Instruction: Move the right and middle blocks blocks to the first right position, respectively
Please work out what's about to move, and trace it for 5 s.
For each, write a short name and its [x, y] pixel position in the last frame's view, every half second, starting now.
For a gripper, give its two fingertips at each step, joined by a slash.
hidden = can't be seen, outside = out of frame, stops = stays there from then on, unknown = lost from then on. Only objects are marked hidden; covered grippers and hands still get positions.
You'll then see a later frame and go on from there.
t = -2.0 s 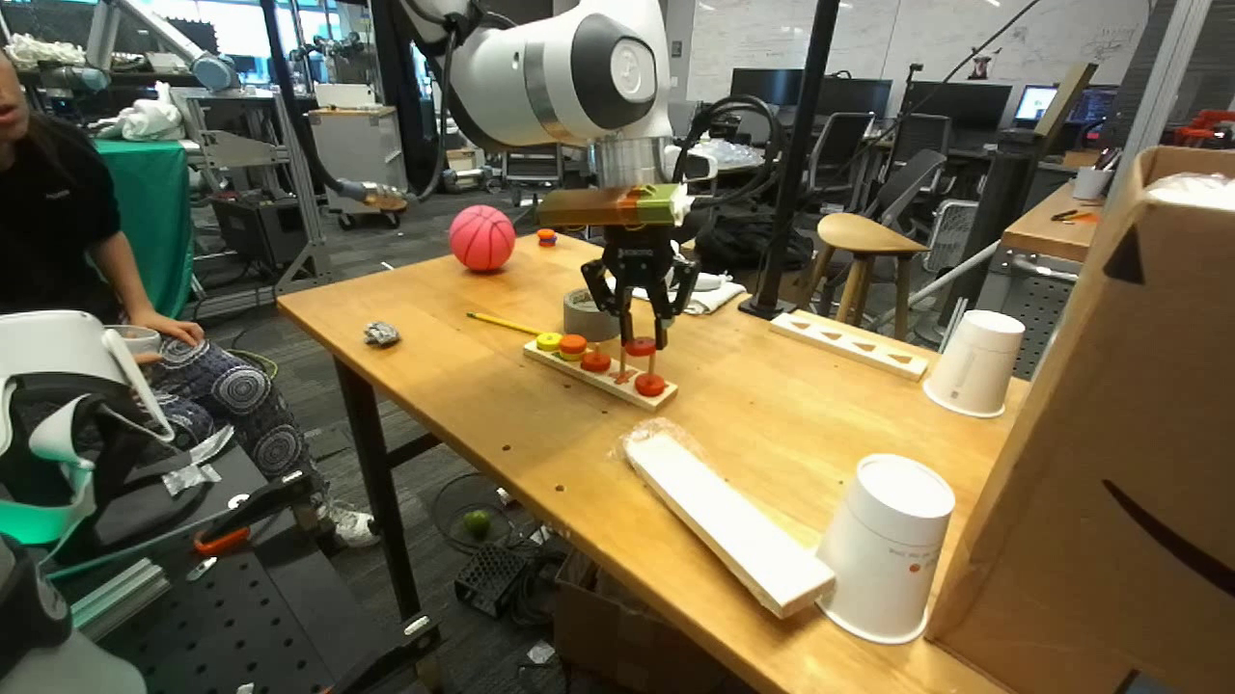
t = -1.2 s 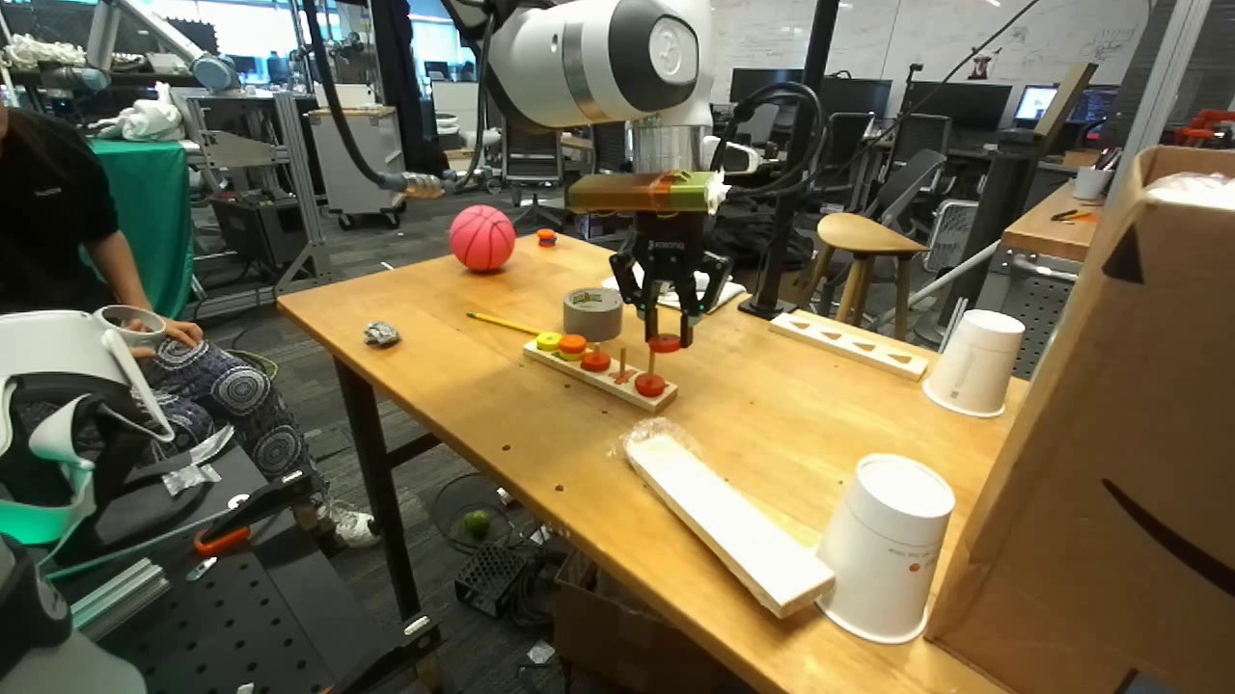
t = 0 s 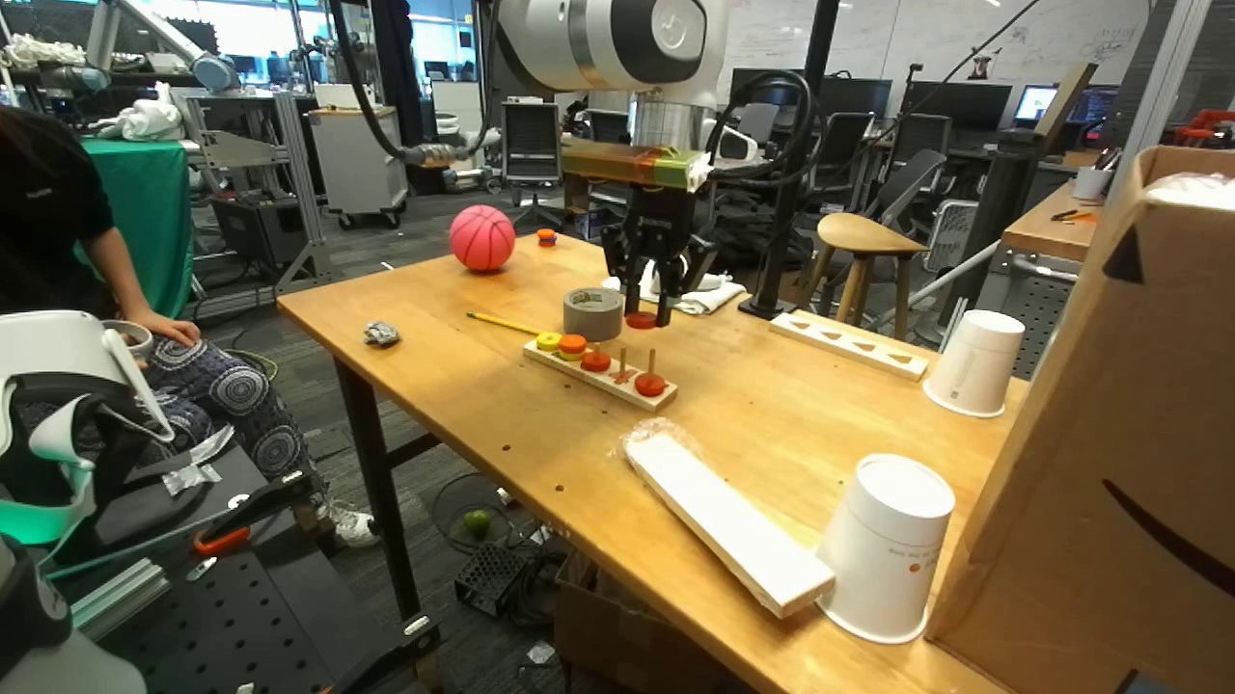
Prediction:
red ring block: [641, 320] [641, 334] [642, 343] [651, 346] stops
gripper: [663, 326]/[635, 319] [662, 342]/[634, 334] [664, 352]/[636, 344] [675, 352]/[647, 343] [681, 354]/[653, 345] stops

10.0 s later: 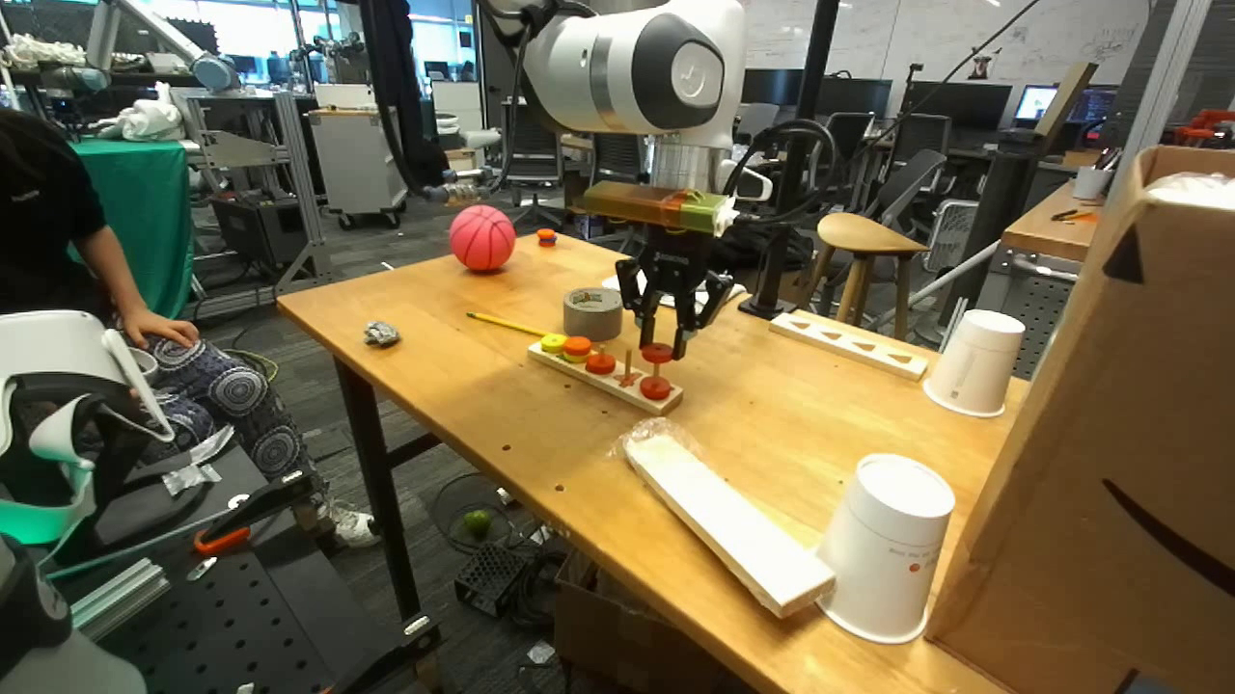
red ring block: [656, 353] [653, 366] [650, 380] stops
gripper: [678, 359]/[649, 350] [675, 370]/[646, 361] [694, 365]/[632, 347] [692, 321]/[625, 307] [632, 296]/[561, 282] [615, 296]/[538, 290] [632, 293]/[559, 300] [630, 296]/[558, 304] [614, 287]/[556, 308] [586, 295]/[538, 319] [589, 308]/[549, 334]

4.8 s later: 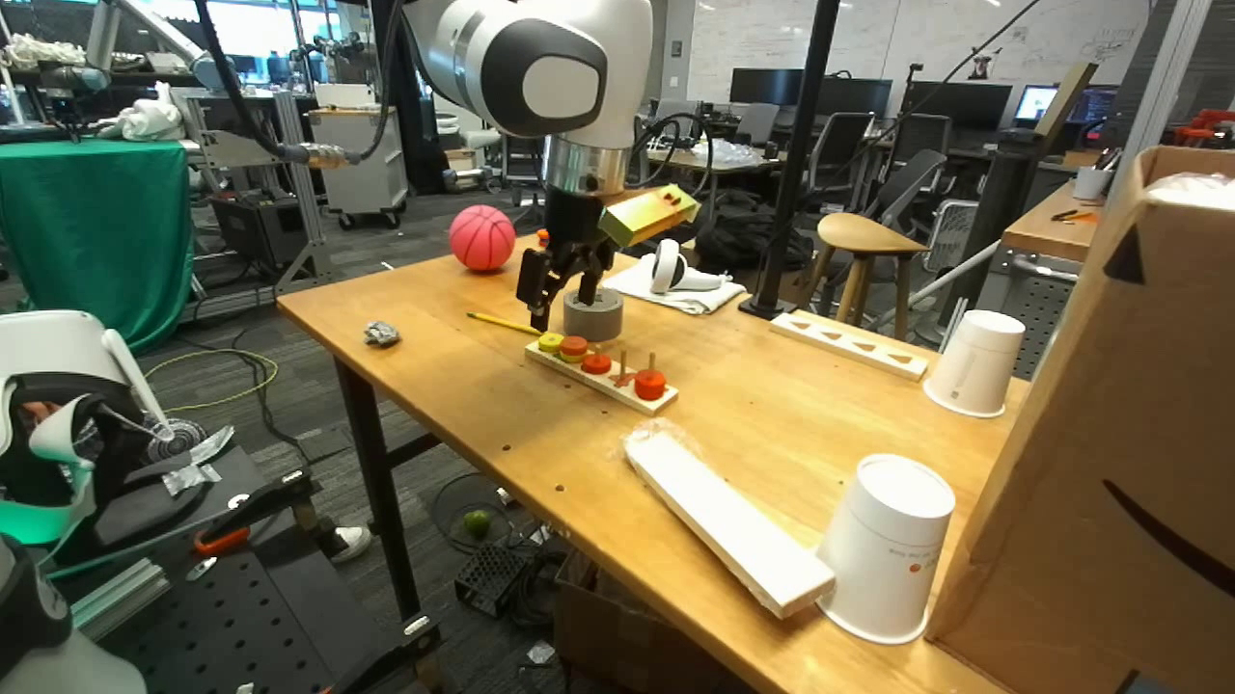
gripper: [583, 304]/[541, 329] [600, 317]/[563, 344] [595, 331]/[561, 359] [595, 339]/[562, 368] [603, 346]/[573, 376] [600, 356]/[584, 373] stops

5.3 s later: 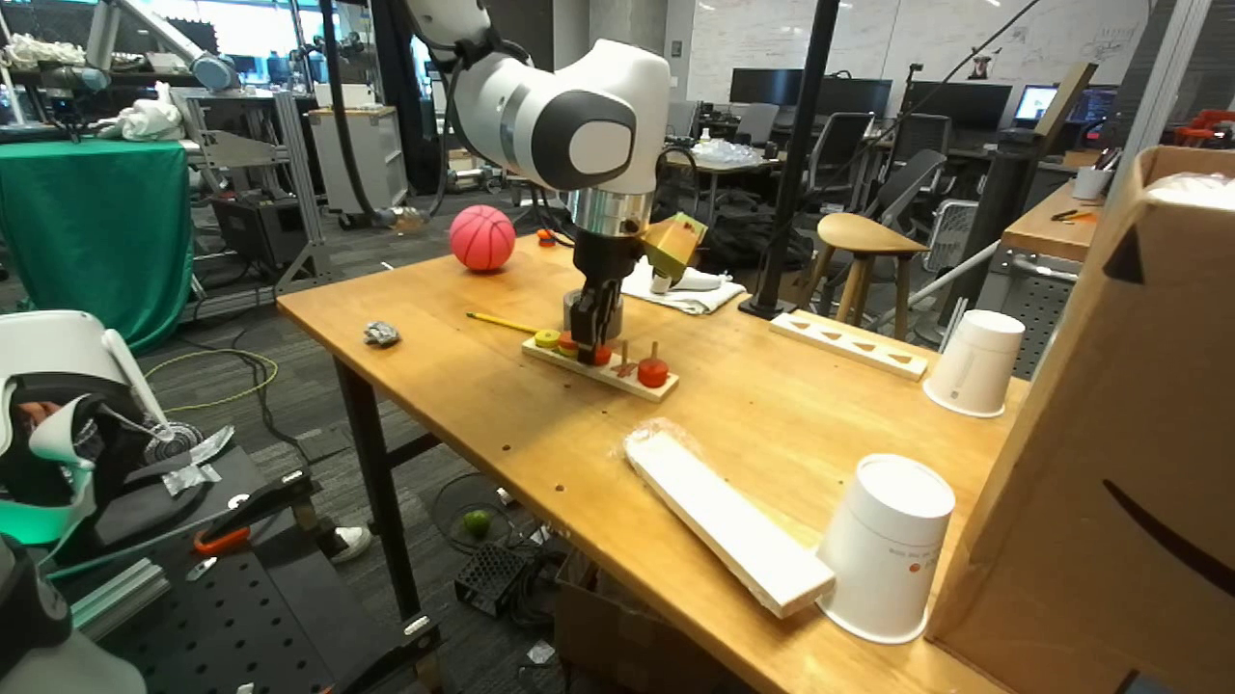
orange-red ring block: [598, 353] [608, 338] [618, 324] [646, 321] [667, 322] [667, 328] [670, 330] [673, 332] [670, 335] [666, 344] [664, 355]
gripper: [595, 348]/[586, 362] [607, 330]/[598, 345] [616, 317]/[607, 332] [650, 321]/[641, 336] [666, 316]/[657, 331] [665, 324]/[655, 339] [669, 326]/[660, 341] [673, 329]/[663, 344] [670, 331]/[659, 346] [665, 336]/[654, 350] [671, 331]/[647, 361]

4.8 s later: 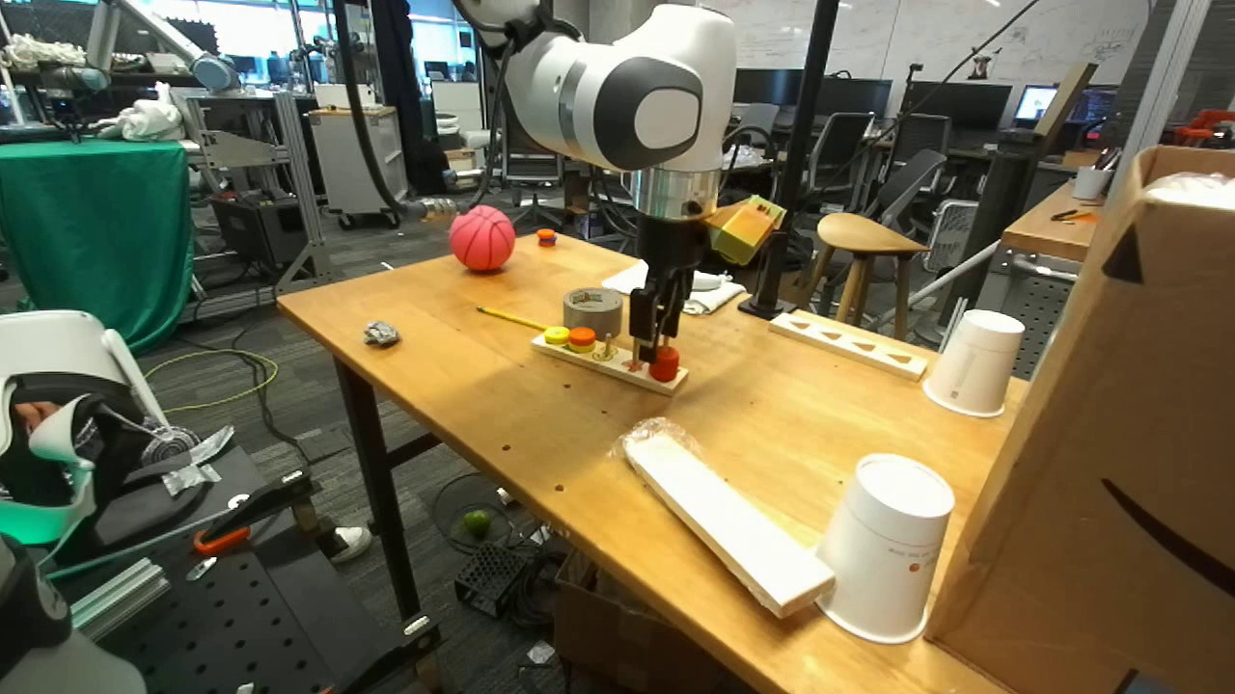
gripper: [668, 338]/[649, 361] [666, 318]/[640, 349] [620, 288]/[593, 318] [596, 296]/[567, 323] [589, 307]/[559, 334] [587, 311]/[556, 338] [581, 320]/[550, 347] [578, 317]/[551, 343] [576, 311]/[553, 336] [587, 316]/[563, 341] [612, 323]/[588, 349]

